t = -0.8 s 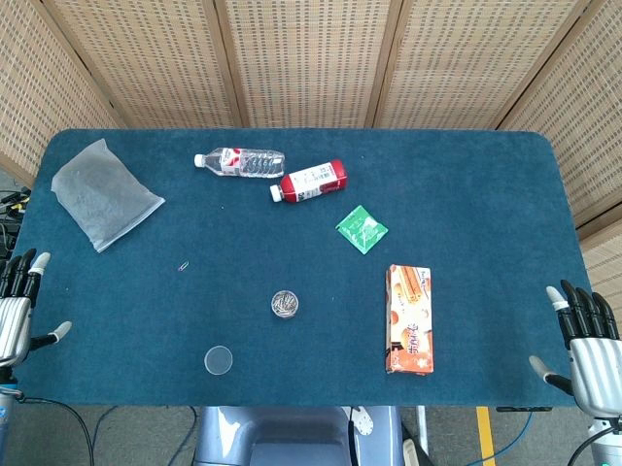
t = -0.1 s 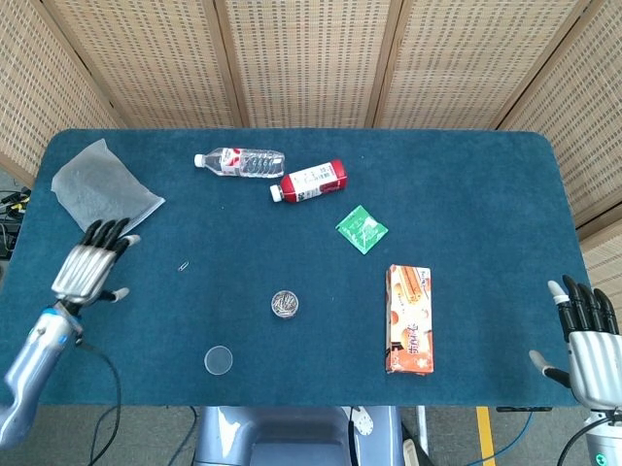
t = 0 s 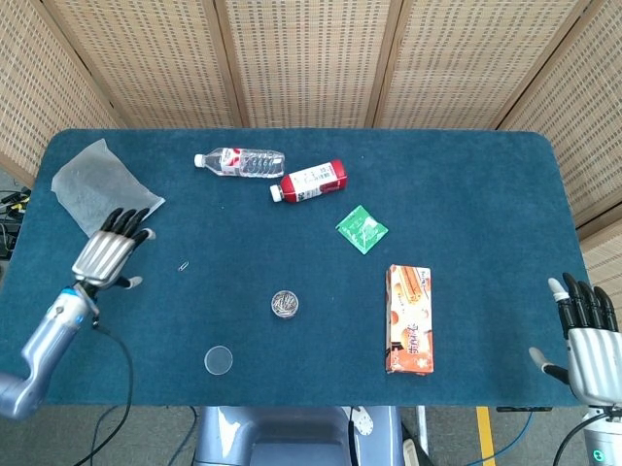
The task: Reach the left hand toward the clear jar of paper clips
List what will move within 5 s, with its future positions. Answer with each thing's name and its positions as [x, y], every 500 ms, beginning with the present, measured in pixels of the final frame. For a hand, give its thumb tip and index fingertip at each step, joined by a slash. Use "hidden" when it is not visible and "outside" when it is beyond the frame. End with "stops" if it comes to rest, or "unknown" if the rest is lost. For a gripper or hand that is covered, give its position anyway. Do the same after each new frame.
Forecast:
small metal paper clip: [183, 266] [183, 266] [183, 266] [183, 266] [183, 266] [183, 266] [183, 266] [182, 268] [181, 269] [196, 267] [247, 290]
left robot hand: [139, 280]/[153, 235] [156, 278]/[168, 245] [171, 276]/[182, 253] [177, 274]/[187, 255] [179, 274]/[187, 260] [180, 273]/[186, 263] [180, 273]/[184, 266] [179, 272]/[182, 268] [179, 272]/[181, 268] [195, 269]/[195, 265] [246, 292]/[247, 287]

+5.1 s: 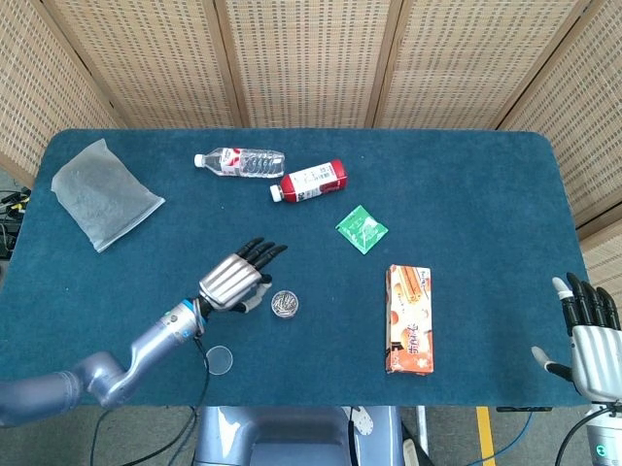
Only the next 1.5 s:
small metal paper clip: [260, 298] [277, 304] hidden hidden
left robot hand: [259, 300]/[260, 295] [276, 306]/[277, 302] [280, 315]/[303, 277] [264, 301]/[293, 244]

